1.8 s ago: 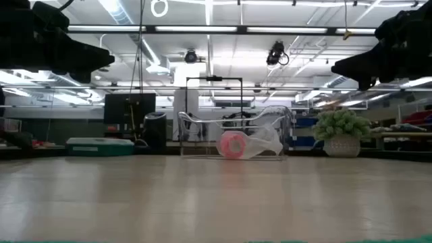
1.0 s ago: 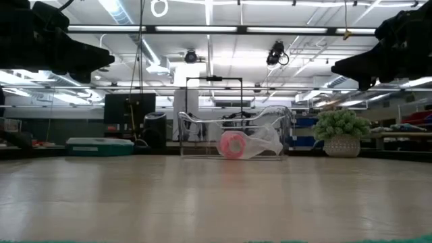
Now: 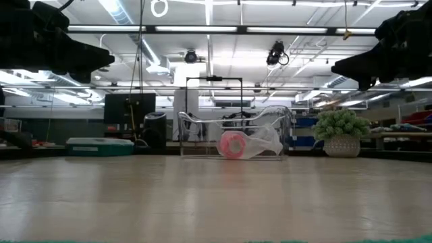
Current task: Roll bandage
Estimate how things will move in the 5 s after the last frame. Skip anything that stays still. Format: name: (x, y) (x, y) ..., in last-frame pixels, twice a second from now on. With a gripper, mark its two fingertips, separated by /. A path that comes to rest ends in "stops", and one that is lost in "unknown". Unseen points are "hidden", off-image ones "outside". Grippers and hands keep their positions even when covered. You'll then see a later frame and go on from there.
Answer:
robot's left gripper: (115, 61)/(109, 56) (115, 61)/(109, 56) (115, 60)/(110, 54) (113, 56)/(107, 46) (119, 38)/(113, 29) (135, 28)/(128, 20) (122, 9)/(112, 2) outside outside outside outside
robot's right gripper: (334, 67)/(332, 71) (334, 67)/(332, 71) (334, 67)/(332, 71) (335, 43)/(332, 49) (338, 21)/(332, 31) outside outside/(246, 1) outside (180, 15)/(177, 27) (207, 47)/(194, 61) (401, 11)/(336, 47)

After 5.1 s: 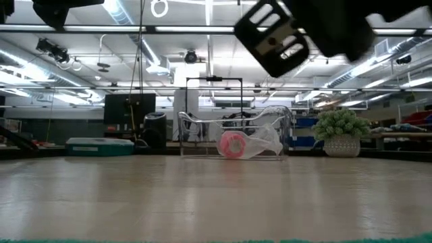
green bandage roll: (216, 242) (216, 236) (216, 230) (216, 225) (177, 208) (169, 186) (163, 180) (160, 179) (156, 178) (165, 178) (169, 177)
robot's left gripper: outside outside outside outside outside outside outside outside (125, 22)/(124, 10) (126, 21)/(123, 6) (126, 20)/(123, 5)
robot's right gripper: outside/(385, 54) outside outside outside outside outside outside (233, 13)/(203, 58) (159, 36)/(152, 83) (114, 136)/(126, 134) (148, 161)/(153, 154)

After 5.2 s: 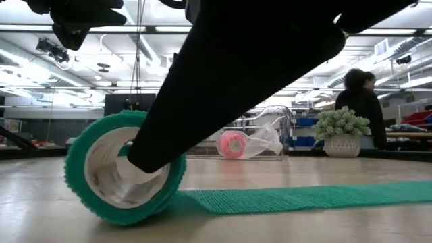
green bandage roll: (169, 176) (160, 177) (149, 175) (155, 174) (168, 163) (219, 132) (291, 110) (316, 105) (312, 105) (311, 105) (304, 108)
robot's left gripper: (126, 20)/(123, 5) (126, 20)/(123, 5) (126, 19)/(123, 4) (126, 19)/(122, 4) (126, 19)/(122, 4) (123, 12)/outside outside (212, 15)/(221, 3) (224, 24)/(236, 7) (232, 27)/(239, 19) (227, 24)/(227, 24)
robot's right gripper: (146, 160)/(152, 153) (131, 150)/(143, 149) (94, 219)/(123, 194) (98, 209)/(125, 185) (104, 202)/(122, 184) (154, 67)/(158, 79) outside outside outside outside outside

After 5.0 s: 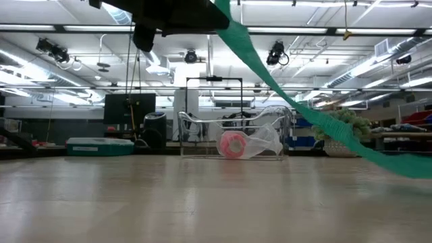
green bandage roll: (304, 108) (295, 94) (281, 102) (279, 105) (290, 95) (290, 83) (280, 81) (257, 115) (248, 120) (248, 120) (252, 122)
robot's left gripper: (227, 24)/(227, 24) (214, 18)/(215, 18) (214, 16)/(214, 16) (201, 18)/(202, 18) outside outside outside (189, 4)/(189, 4) (200, 29)/(200, 29) (202, 26)/(202, 25) (204, 26)/(204, 26)
robot's right gripper: outside outside outside outside outside (341, 48)/(327, 52) (339, 31)/(325, 37) (334, 4)/(318, 10) outside outside outside

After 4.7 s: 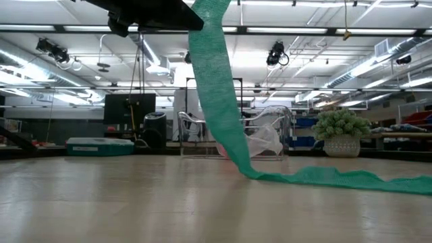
green bandage roll: (248, 120) (255, 123) (269, 126) (308, 130) (308, 123) (304, 132) (300, 141) (285, 134) (273, 126) (267, 124) (265, 123)
robot's left gripper: (202, 26)/(202, 25) (209, 28)/(212, 26) outside outside outside outside outside outside outside outside outside
robot's right gripper: outside outside outside outside outside outside outside (228, 3)/(228, 13) outside/(228, 7) outside/(218, 6) outside/(218, 6)

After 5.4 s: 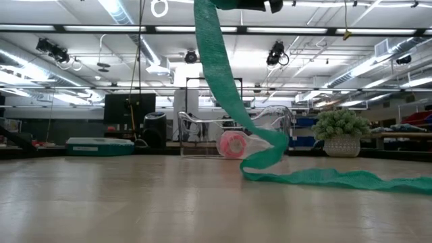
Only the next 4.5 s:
green bandage roll: (265, 123) (265, 126) (261, 124) (254, 127) (247, 130) (241, 131) (238, 128) (234, 125) (245, 123) (260, 122)
robot's right gripper: outside/(216, 5) outside/(217, 11) outside/(214, 6) outside outside outside/(232, 6) outside/(212, 1) (221, 6)/(213, 23) outside (209, 41)/(209, 41)

